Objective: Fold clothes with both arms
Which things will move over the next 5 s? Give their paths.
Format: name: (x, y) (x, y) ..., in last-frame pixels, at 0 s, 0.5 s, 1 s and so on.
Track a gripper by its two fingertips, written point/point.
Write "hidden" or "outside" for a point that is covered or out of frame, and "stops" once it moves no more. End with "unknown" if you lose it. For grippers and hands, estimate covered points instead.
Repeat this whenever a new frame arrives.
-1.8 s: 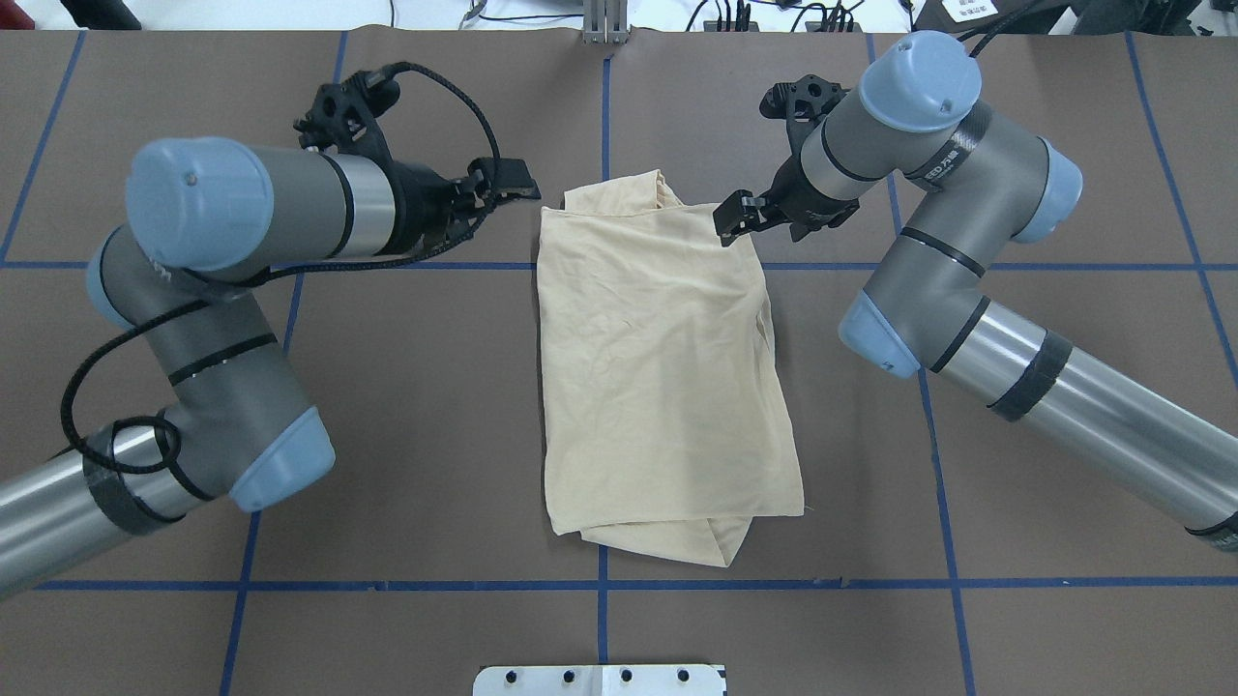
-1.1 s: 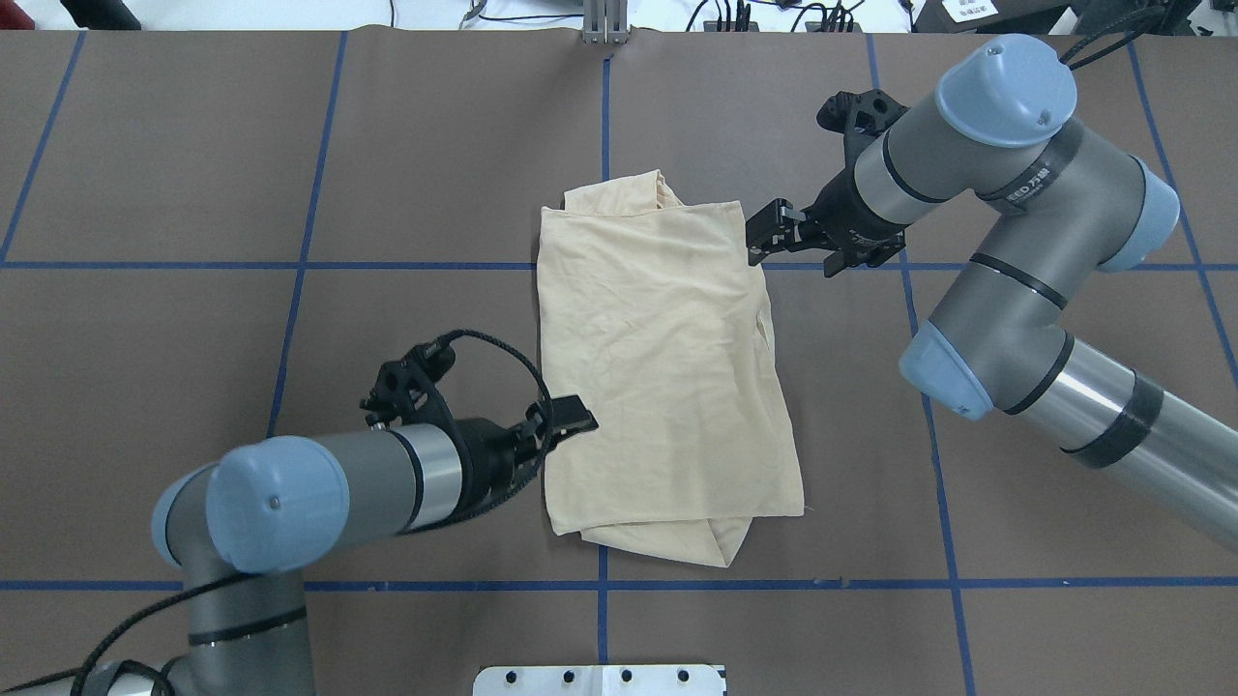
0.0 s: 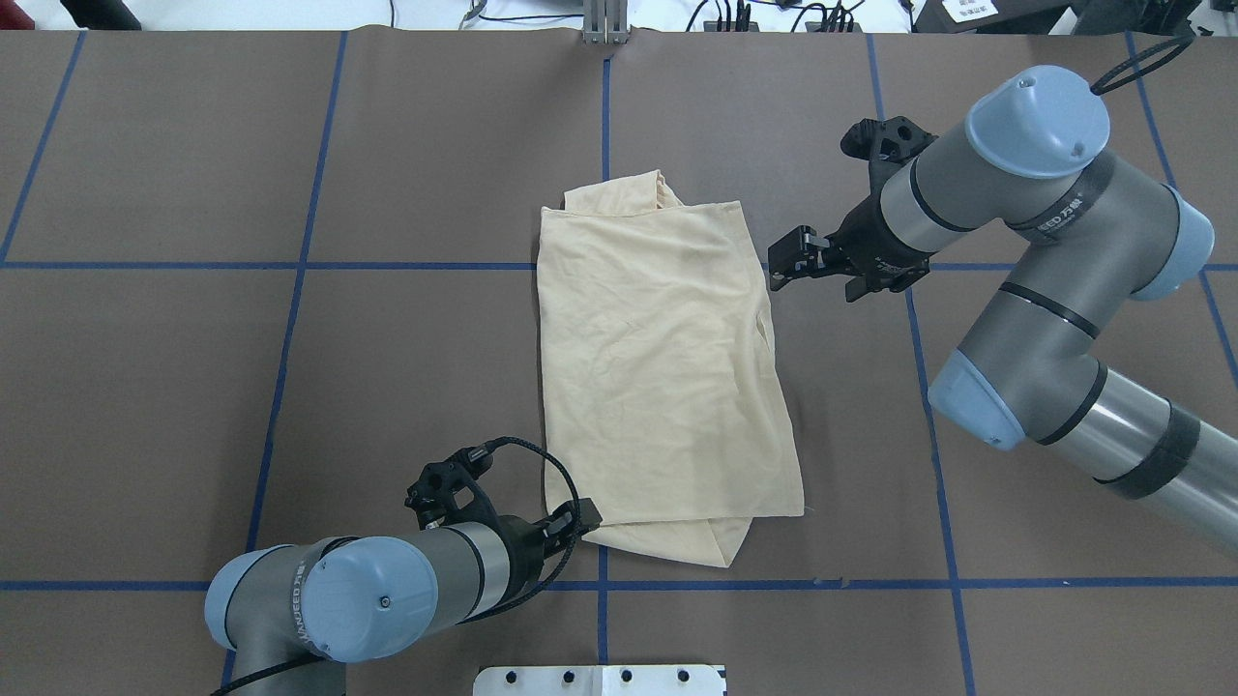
robot's left gripper: (541, 554)/(593, 519) (542, 549)/(593, 516) (548, 548)/(597, 516) (560, 543)/(594, 520) (570, 529)/(589, 516) (569, 510)/(581, 502) (552, 512)/(586, 488) (551, 514)/(591, 486) (543, 517)/(585, 488) (538, 521)/(580, 493) (537, 523)/(578, 496)

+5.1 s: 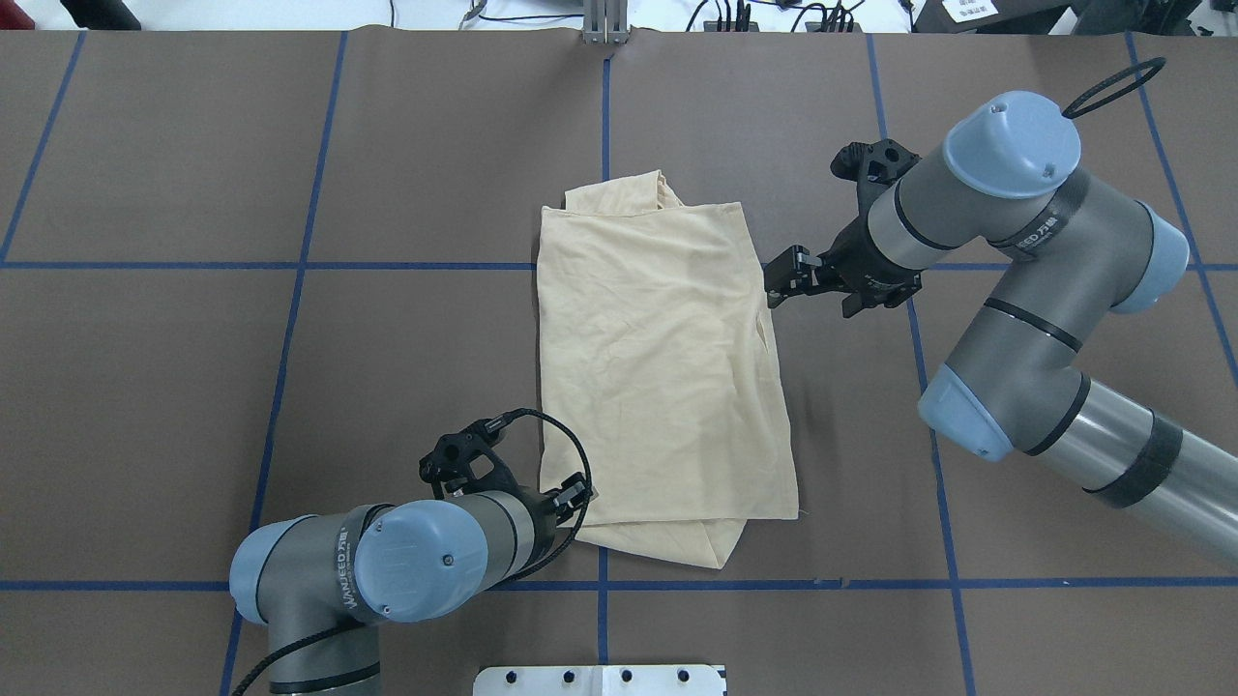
robot's left gripper: (540, 523)/(581, 496) (548, 522)/(589, 495) (558, 516)/(585, 498) (574, 502)/(576, 501) stops
robot's right gripper: (772, 302)/(841, 310) (774, 302)/(842, 311) (773, 303)/(842, 311) (774, 307)/(843, 316) (730, 354)/(799, 379) (702, 419)/(769, 457) (705, 478)/(775, 514) (707, 493)/(777, 526) (707, 502)/(776, 535) (707, 507)/(770, 536) (721, 514)/(751, 528)

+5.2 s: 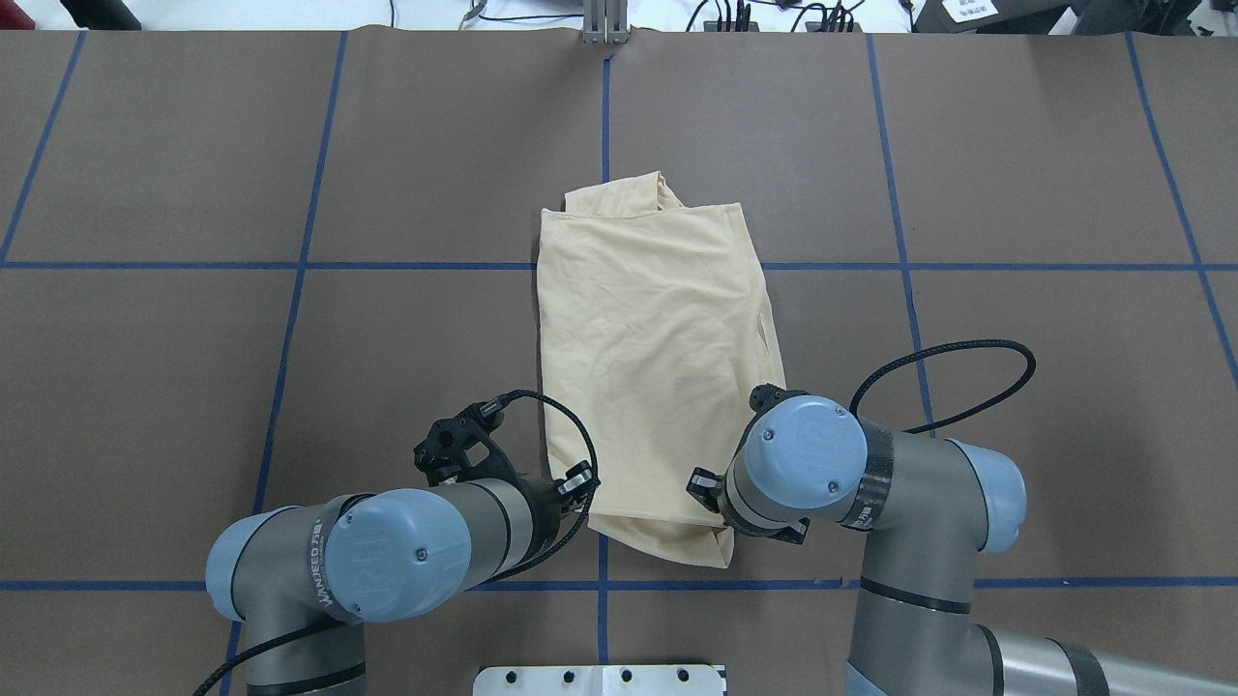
cream garment: (662, 369) (662, 371) (659, 396) (656, 434) (657, 399) (657, 352) (650, 341) stops
robot's left gripper: (574, 498)/(576, 496) (576, 497)/(578, 496) (578, 533)/(580, 532) (580, 585)/(582, 584) (569, 493)/(571, 492) (564, 334)/(566, 333) (547, 273)/(549, 272) (556, 265)/(558, 264) (554, 253)/(569, 244) (451, 217)/(512, 181) (339, 180)/(410, 155)
robot's right gripper: (731, 517)/(736, 519) (727, 514)/(730, 515) (739, 538)/(742, 540) (734, 585)/(738, 587) (758, 466)/(762, 468) (740, 327)/(743, 329) (708, 273)/(711, 274) (696, 263)/(698, 265) (687, 251)/(710, 263) (656, 232)/(722, 262) (587, 344)/(660, 350)

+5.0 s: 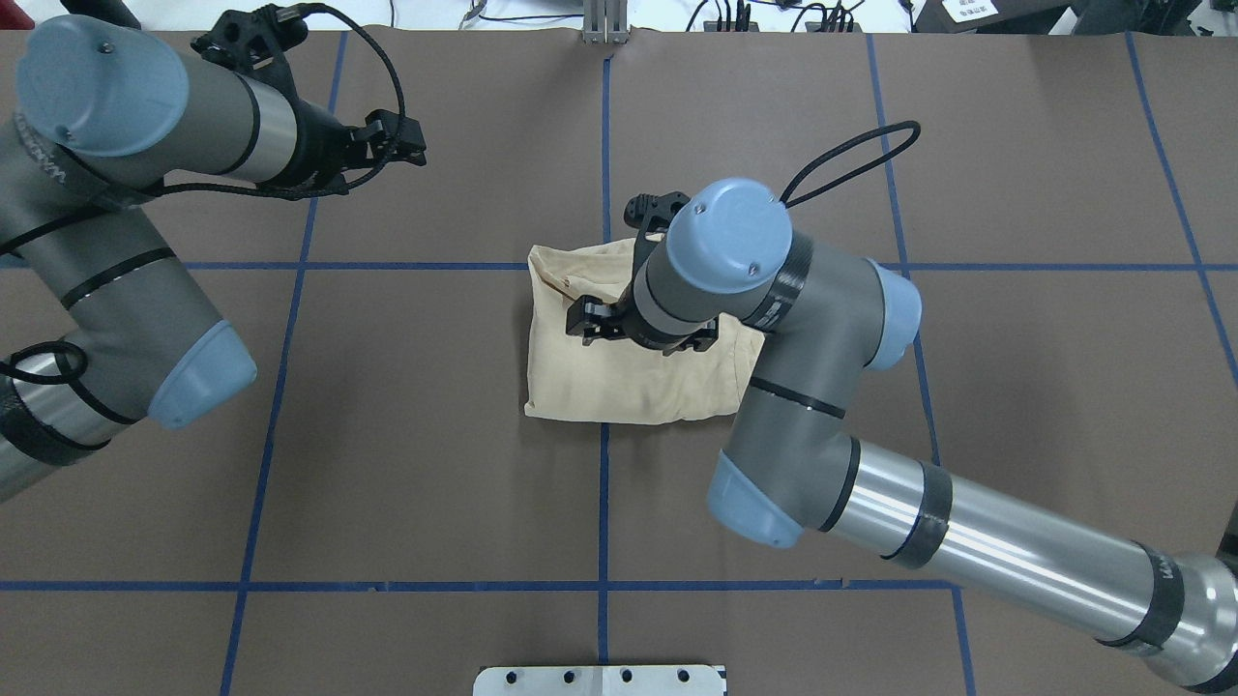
robot's left gripper: (346, 182)/(417, 156) (305, 167)/(378, 145) (289, 177)/(362, 156) (280, 182)/(353, 160) (271, 174)/(345, 152) (195, 149)/(273, 135) (114, 83)/(195, 81) (59, 73)/(140, 76) outside/(18, 90) outside outside
robot's right gripper: (589, 338)/(662, 347) (579, 352)/(648, 344) (581, 291)/(646, 280) (593, 219)/(656, 211) (637, 153)/(703, 147) (742, 120)/(813, 117) (898, 123)/(972, 121) (1028, 151)/(1103, 149) (1104, 171)/(1183, 170) (1235, 194)/outside outside

